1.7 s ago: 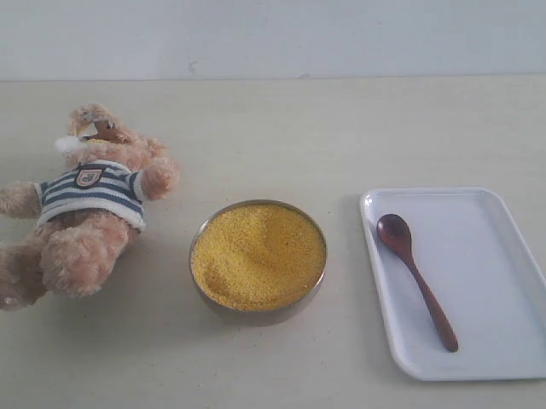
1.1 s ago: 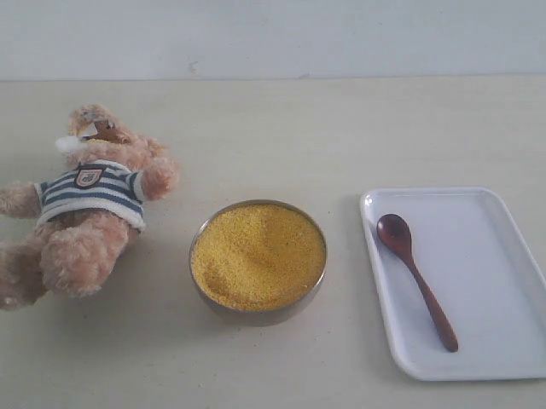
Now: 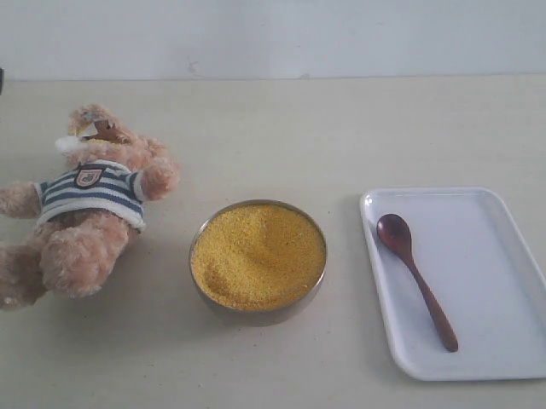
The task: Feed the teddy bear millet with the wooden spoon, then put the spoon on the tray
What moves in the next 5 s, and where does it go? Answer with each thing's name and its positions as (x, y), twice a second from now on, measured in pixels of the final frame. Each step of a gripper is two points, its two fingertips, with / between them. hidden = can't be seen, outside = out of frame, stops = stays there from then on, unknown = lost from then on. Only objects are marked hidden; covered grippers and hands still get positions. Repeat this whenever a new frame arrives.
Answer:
teddy bear in striped shirt: (84, 204) (84, 204) (81, 204) (82, 186) (106, 186) (117, 226) (118, 239) (118, 220) (118, 211) (118, 211) (112, 212)
dark wooden spoon: (416, 275) (416, 275) (416, 275) (416, 275) (416, 275) (416, 275) (416, 275) (416, 275) (416, 275) (417, 274) (387, 255)
robot's left gripper: outside (24, 172)/(103, 165) (54, 217)/(127, 214) (71, 214)/(108, 221) (92, 205)/(104, 249) (67, 233)/(67, 288) (71, 240)/(71, 292) (70, 232)/(81, 279) stops
robot's right gripper: outside outside outside outside outside outside outside (422, 276)/(465, 262) (398, 296)/(439, 282) (419, 314)/(431, 309) (417, 253)/(425, 245)

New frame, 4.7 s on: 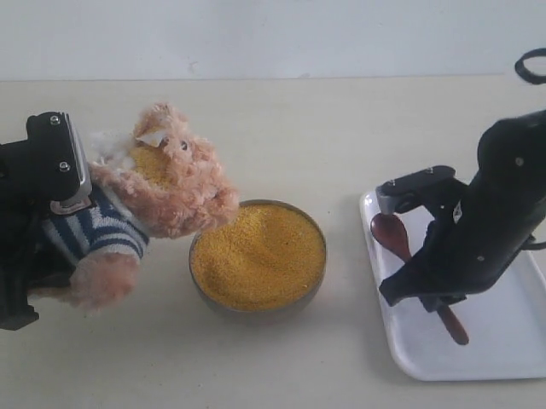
teddy bear in striped shirt: (118, 211) (108, 213) (98, 215) (97, 214) (97, 214) (98, 214) (99, 213) (100, 213) stops
dark wooden spoon: (417, 273) (361, 239) (305, 206) (297, 211) (307, 228) hidden hidden hidden (299, 262) (302, 263) (293, 255)
robot's left gripper: (70, 232)/(81, 279) (71, 231)/(82, 278) (42, 230)/(52, 279) (41, 229)/(51, 278) (41, 229)/(51, 278) (42, 229)/(53, 278) stops
robot's right gripper: (425, 305)/(434, 301) (412, 212)/(415, 199) (341, 203)/(336, 192) (327, 197)/(320, 189) (343, 228)/(337, 218) (343, 257)/(339, 245) (336, 261)/(333, 250) (335, 270)/(334, 258) (327, 284)/(329, 272) (330, 282)/(334, 272) (313, 280)/(321, 272)

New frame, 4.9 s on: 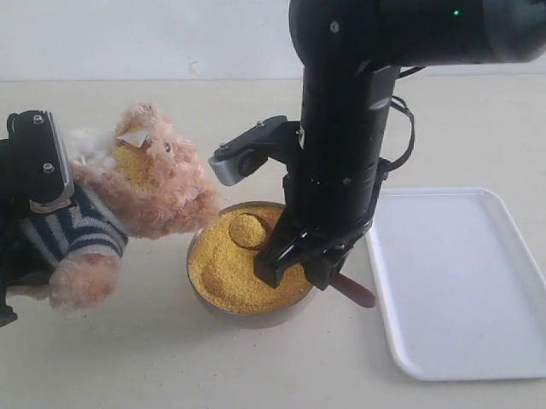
teddy bear in striped shirt: (102, 210) (107, 215) (112, 219) stops
dark wooden spoon: (296, 258) (279, 243) (262, 227) (216, 212) (164, 198) (143, 189) (138, 192) (140, 173) (151, 166) (154, 169) (156, 174)
robot's left gripper: (45, 228)/(56, 277) (55, 231)/(66, 278) (62, 236)/(73, 282) (62, 236)/(73, 282) (62, 237)/(73, 282) (60, 232)/(72, 277) stops
robot's right gripper: (315, 284)/(323, 276) (312, 256)/(321, 248) (279, 263)/(290, 256) (195, 239)/(207, 232) (167, 218)/(180, 215) (144, 198)/(157, 199) (148, 221)/(159, 224) (138, 193)/(149, 198) (153, 187)/(162, 195) (149, 192)/(157, 201) (145, 187)/(153, 196)

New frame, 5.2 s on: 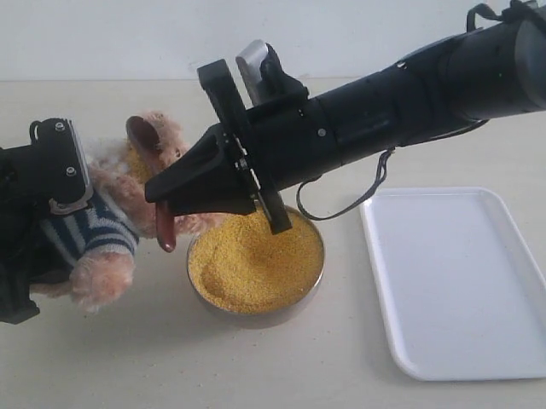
teddy bear in striped shirt: (112, 216) (90, 196) (69, 177) (68, 185) (71, 201) (74, 217) (77, 217) (78, 223) stops
dark wooden spoon: (156, 176) (301, 199) (445, 222) (468, 240) (461, 257) (453, 274) stops
robot's left gripper: (60, 231)/(72, 277) (59, 230)/(75, 274) (42, 207)/(85, 226) (42, 234)/(87, 248) (62, 234)/(105, 243) (73, 248)/(117, 250) (50, 223)/(131, 226) (21, 160)/(86, 163) outside outside outside
robot's right gripper: (147, 194)/(155, 204) (167, 206)/(176, 212) (473, 249)/(485, 246) (466, 291)/(477, 289) (438, 286)/(499, 279) (428, 265)/(490, 260) (421, 271)/(483, 267) (450, 268)/(463, 267) (481, 217)/(483, 217) outside outside

